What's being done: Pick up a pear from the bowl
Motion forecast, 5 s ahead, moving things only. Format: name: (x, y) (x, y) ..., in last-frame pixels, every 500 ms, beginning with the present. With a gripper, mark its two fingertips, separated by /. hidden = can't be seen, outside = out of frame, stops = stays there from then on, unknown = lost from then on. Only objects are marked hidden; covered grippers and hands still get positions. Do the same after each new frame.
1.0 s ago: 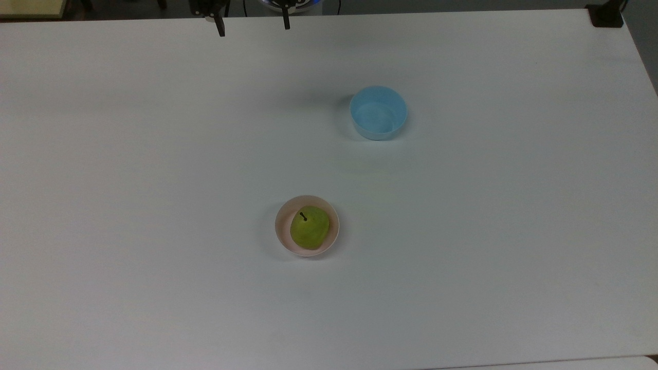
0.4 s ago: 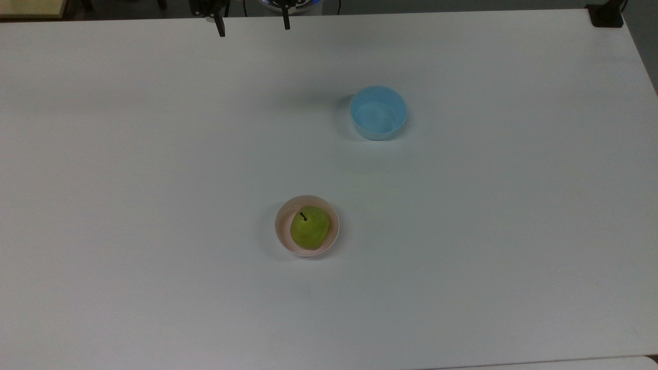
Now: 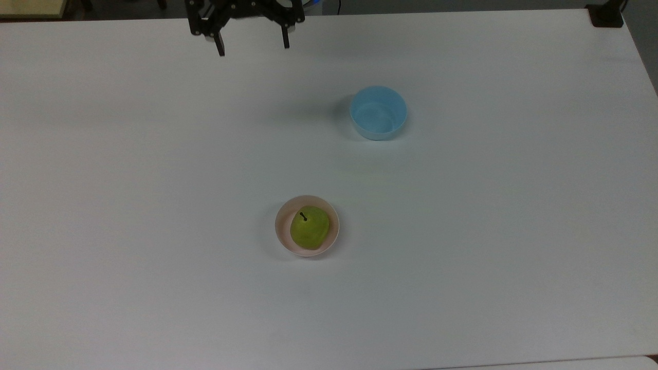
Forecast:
green pear: (309, 227) (309, 227) (309, 227) (309, 227) (309, 227) (308, 228) (307, 229) (306, 229) (305, 229) (301, 216) (293, 190)
gripper: (226, 51)/(286, 45) (255, 124)/(313, 117) (293, 189)/(345, 182) (291, 210)/(339, 204) (286, 224)/(328, 219) (293, 229)/(324, 224) (292, 229)/(323, 225) (291, 229)/(322, 225) (289, 230)/(320, 226) (283, 216)/(317, 213) (275, 190)/(310, 188)

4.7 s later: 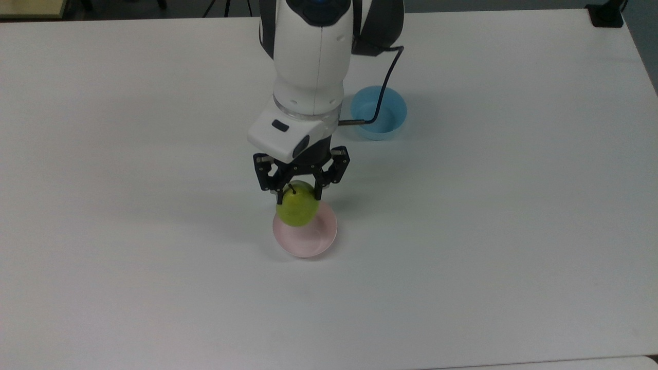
green pear: (297, 203) (288, 176) (257, 142) (173, 140) (124, 166) (108, 197) (113, 208) stops
gripper: (279, 203)/(314, 200) (270, 174)/(306, 172) (235, 137)/(274, 134) (156, 127)/(196, 122) (91, 159)/(130, 157) (84, 189)/(120, 188) (92, 201)/(126, 200) (88, 203)/(128, 201) (61, 179)/(119, 177) (108, 92)/(173, 90) (199, 13)/(262, 15)

